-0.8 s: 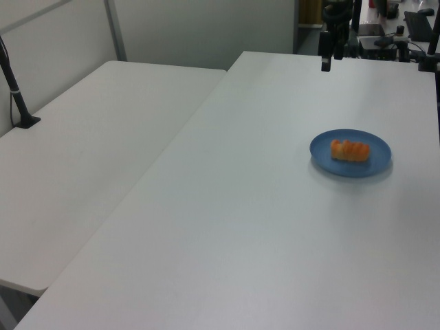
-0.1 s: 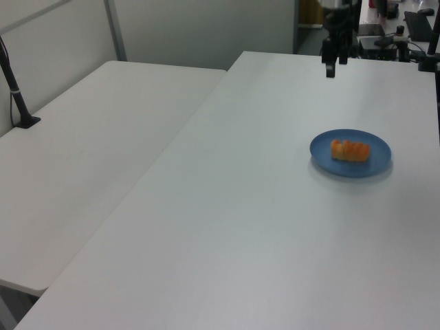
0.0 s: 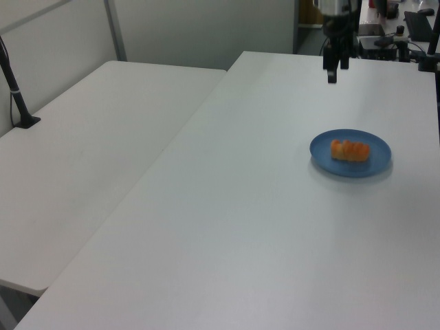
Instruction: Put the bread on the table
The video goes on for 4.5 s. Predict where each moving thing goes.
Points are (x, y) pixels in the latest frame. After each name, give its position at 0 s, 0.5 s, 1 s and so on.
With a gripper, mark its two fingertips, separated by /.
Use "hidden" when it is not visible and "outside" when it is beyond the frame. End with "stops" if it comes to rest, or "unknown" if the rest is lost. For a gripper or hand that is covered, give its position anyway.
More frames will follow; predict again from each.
golden bread roll: (350, 151) (350, 151) (350, 151) (349, 149) (336, 120) (308, 90) (275, 112) (267, 134) (263, 140) (258, 142)
gripper: (344, 71)/(332, 84) (352, 116)/(345, 134) (352, 141)/(348, 157) (349, 150)/(348, 155) (340, 123)/(339, 126) (308, 87)/(308, 88) (270, 113)/(269, 115) (267, 139)/(267, 141) (264, 133)/(259, 146) (263, 118)/(255, 134)

